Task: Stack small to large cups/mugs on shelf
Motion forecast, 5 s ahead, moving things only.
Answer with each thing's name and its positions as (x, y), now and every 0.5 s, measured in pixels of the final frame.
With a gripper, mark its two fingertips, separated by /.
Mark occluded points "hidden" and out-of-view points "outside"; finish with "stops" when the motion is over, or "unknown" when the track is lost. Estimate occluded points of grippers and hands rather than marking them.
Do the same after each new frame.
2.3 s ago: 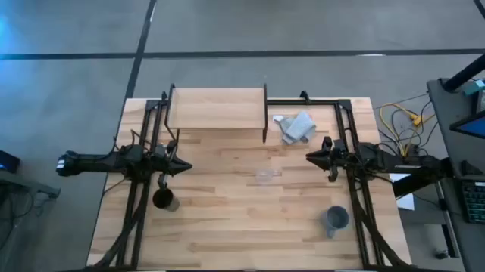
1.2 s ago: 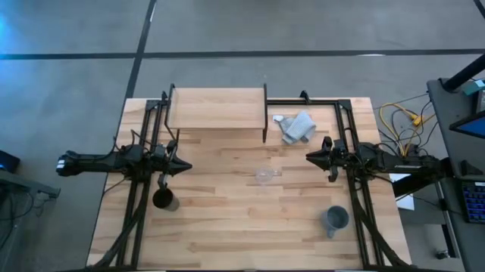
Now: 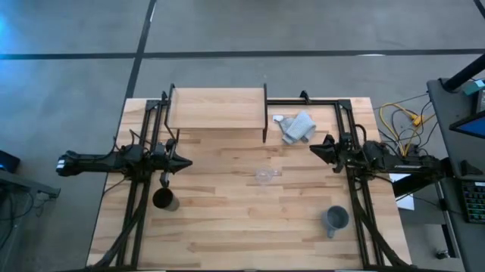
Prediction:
robot's left gripper: (193, 164)/(193, 164) (191, 161)/(191, 161) (184, 145)/(184, 145) (190, 132)/(190, 132) (191, 117)/(191, 117) (186, 110)/(187, 113) (186, 109)/(188, 115) (186, 110)/(188, 115) (189, 111)/(191, 116) stops
robot's right gripper: (310, 148)/(309, 146) (324, 136)/(323, 135) (326, 133)/(324, 132) (324, 129)/(323, 126) (292, 144)/(292, 141) (280, 151)/(282, 147) (281, 162)/(282, 158) (278, 166)/(280, 158) (267, 168)/(269, 160) (265, 169)/(267, 162) (265, 166)/(266, 162)

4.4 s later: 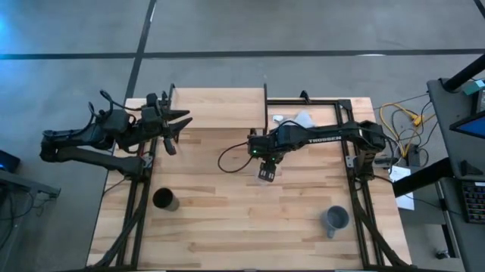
small clear cup: (264, 175) (264, 175) (264, 175) (264, 175) (264, 175) (264, 175) (261, 167) (245, 135) (253, 108) stops
robot's left gripper: (190, 111)/(193, 117) (192, 112)/(194, 117) (192, 112)/(194, 118) (193, 113)/(195, 118) (194, 113)/(196, 119) (196, 114)/(198, 120) (195, 114)/(197, 120) (195, 114)/(197, 120) (197, 115)/(199, 121) stops
robot's right gripper: (265, 168)/(267, 161) (265, 167)/(266, 161) (255, 153)/(255, 153) (266, 156)/(266, 153) (263, 163)/(265, 156) (265, 164)/(266, 158) (263, 159)/(263, 159) (251, 123)/(251, 123) (259, 97)/(259, 97) stops

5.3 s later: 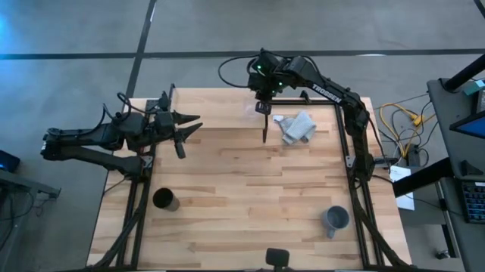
blue-grey mug: (335, 220) (335, 220) (335, 220) (335, 220) (335, 220) (335, 220) (335, 220) (335, 220) (333, 220) (304, 201) (277, 164)
robot's left gripper: (200, 117)/(202, 122) (200, 117)/(202, 122) (201, 117)/(203, 122) (203, 118)/(205, 123) (216, 139)/(217, 143) (238, 149)/(238, 154) (236, 147)/(236, 152) stops
robot's right gripper: (256, 98)/(256, 96) (249, 89)/(251, 85) (259, 114)/(260, 111) (265, 132)/(265, 132) (291, 164)/(291, 164) (335, 211)/(336, 210) (334, 218)/(339, 216) (326, 217)/(331, 215) (322, 219)/(327, 218) (308, 207)/(308, 206) (264, 161)/(264, 161)

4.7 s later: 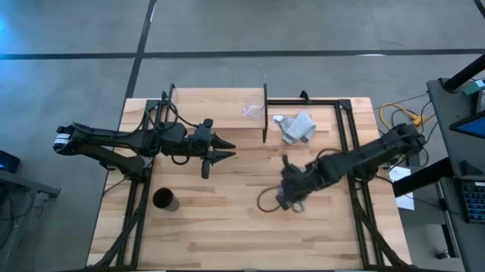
blue-grey mug: (293, 193) (267, 144) (242, 105) (222, 102) (223, 98) (224, 99) stops
robot's left gripper: (235, 147)/(235, 152) (234, 145)/(234, 150) (224, 127)/(226, 131) (220, 126)/(222, 130) (216, 123)/(218, 128) (225, 125)/(226, 130) (233, 122)/(234, 127) (230, 116)/(231, 121) stops
robot's right gripper: (287, 198)/(287, 198) (255, 138)/(255, 138) (240, 113)/(240, 113) (224, 107)/(224, 107) (226, 105)/(226, 105) stops

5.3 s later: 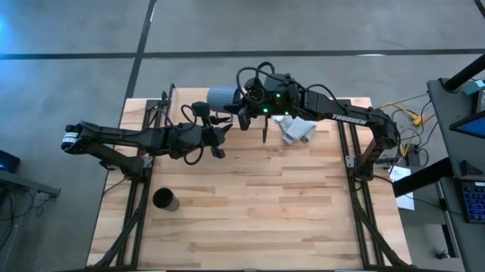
robot's left gripper: (230, 117)/(231, 122) (230, 119)/(231, 121) (230, 120)/(230, 120) (229, 119)/(229, 119) (227, 118)/(227, 118) (233, 127)/(233, 127) (223, 113)/(223, 113) (214, 115)/(214, 115) (220, 107)/(220, 107) (224, 108)/(224, 108) (228, 107)/(228, 107)
robot's right gripper: (225, 106)/(225, 106) (224, 109)/(224, 109) (224, 109)/(225, 108) (230, 113)/(232, 109) (249, 120)/(250, 117) (256, 131)/(258, 128) (259, 137)/(260, 134) (259, 137)/(260, 134) (259, 137)/(259, 134) stops

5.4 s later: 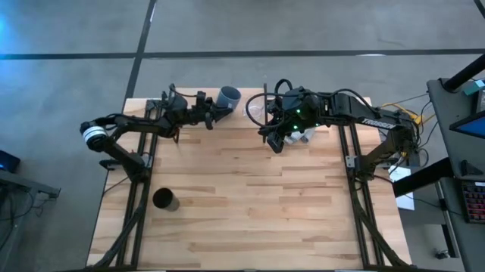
robot's left gripper: (232, 109)/(232, 109) (231, 109)/(231, 110) (231, 111)/(231, 112) (231, 115)/(231, 117) (230, 116)/(230, 118) (230, 112)/(231, 114) (229, 114)/(229, 116) (219, 113)/(220, 115) (211, 120)/(212, 122) (192, 140)/(194, 143) (177, 170)/(178, 173)

